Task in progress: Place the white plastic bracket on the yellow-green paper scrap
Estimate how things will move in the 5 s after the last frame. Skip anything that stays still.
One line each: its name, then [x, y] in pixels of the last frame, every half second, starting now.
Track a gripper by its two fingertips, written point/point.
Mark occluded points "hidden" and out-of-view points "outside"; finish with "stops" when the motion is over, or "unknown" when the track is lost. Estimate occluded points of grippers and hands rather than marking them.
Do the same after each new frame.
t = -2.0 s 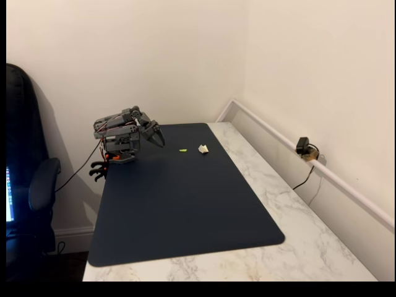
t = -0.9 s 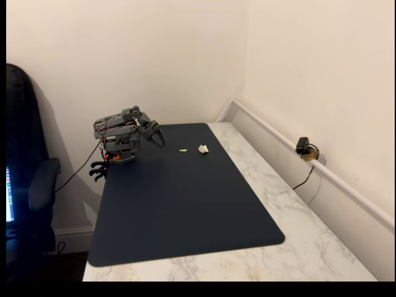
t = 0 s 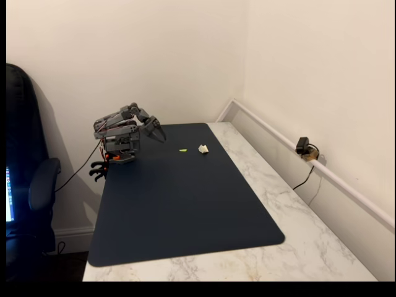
robot gripper: [164, 142]/[166, 140] [170, 125]/[171, 124] [175, 124]/[177, 123] [183, 127]/[188, 126] [188, 134]/[197, 132] [192, 144]/[204, 140] [195, 147]/[207, 143] [197, 150]/[209, 145] [197, 151]/[207, 147] [196, 152]/[205, 149] [196, 147]/[203, 144]

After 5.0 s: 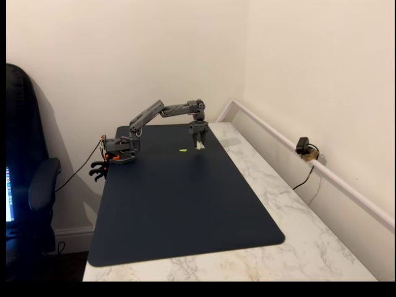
white plastic bracket: [200, 145] [190, 137] [185, 138] [184, 144] [183, 147] stops
robot gripper: [196, 147]/[203, 144] [186, 140]/[193, 137] [181, 140]/[188, 138] [180, 146]/[186, 143] [178, 150]/[185, 147] [178, 148]/[189, 144] [178, 132]/[179, 131] [171, 131]/[173, 130] [171, 137]/[173, 135] [167, 142]/[169, 140] [164, 146]/[166, 144]

